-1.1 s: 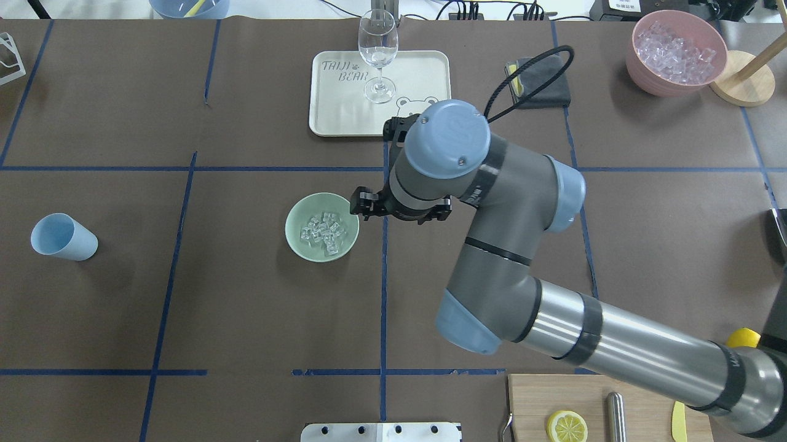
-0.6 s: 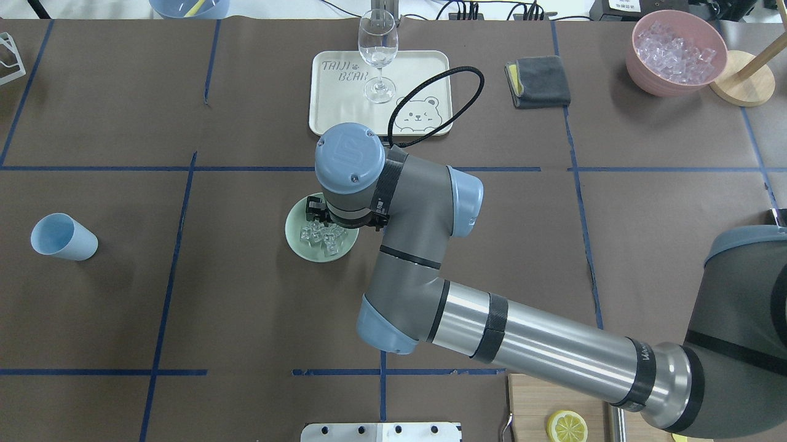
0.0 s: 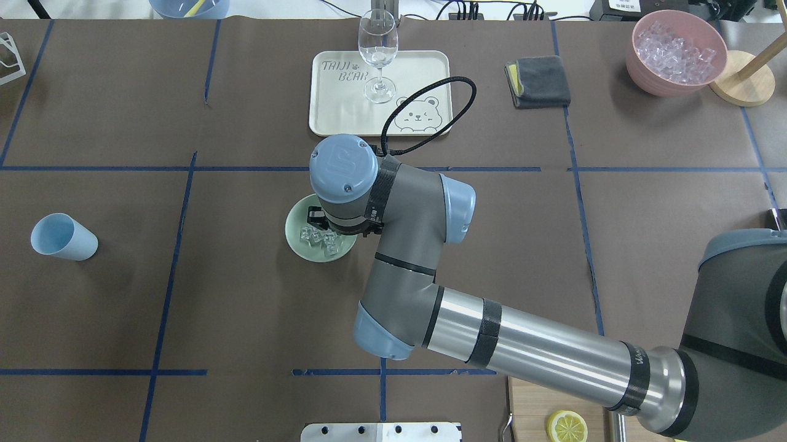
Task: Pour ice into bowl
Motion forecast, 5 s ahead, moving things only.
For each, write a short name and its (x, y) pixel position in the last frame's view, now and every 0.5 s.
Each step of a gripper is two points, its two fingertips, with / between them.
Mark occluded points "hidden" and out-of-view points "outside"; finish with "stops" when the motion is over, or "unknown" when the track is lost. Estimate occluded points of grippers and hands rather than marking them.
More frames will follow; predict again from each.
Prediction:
green bowl with ice cubes: (322, 227) (319, 227) (329, 213) (395, 189) (490, 183) (582, 201) (653, 220) (657, 223) stops
robot's right gripper: (339, 230)/(366, 232) (351, 231)/(357, 231) (362, 216)/(364, 216) (432, 189)/(434, 189) (521, 177)/(523, 177) (621, 195)/(623, 194) (687, 215)/(688, 215) (689, 218)/(691, 218) (684, 214)/(702, 211) (710, 198)/(751, 192) outside

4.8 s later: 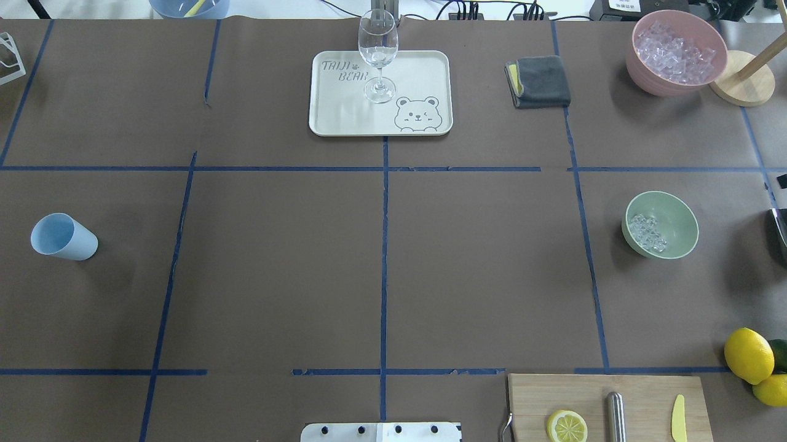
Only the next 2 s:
robot's right gripper: (780, 183)/outside outside outside outside outside

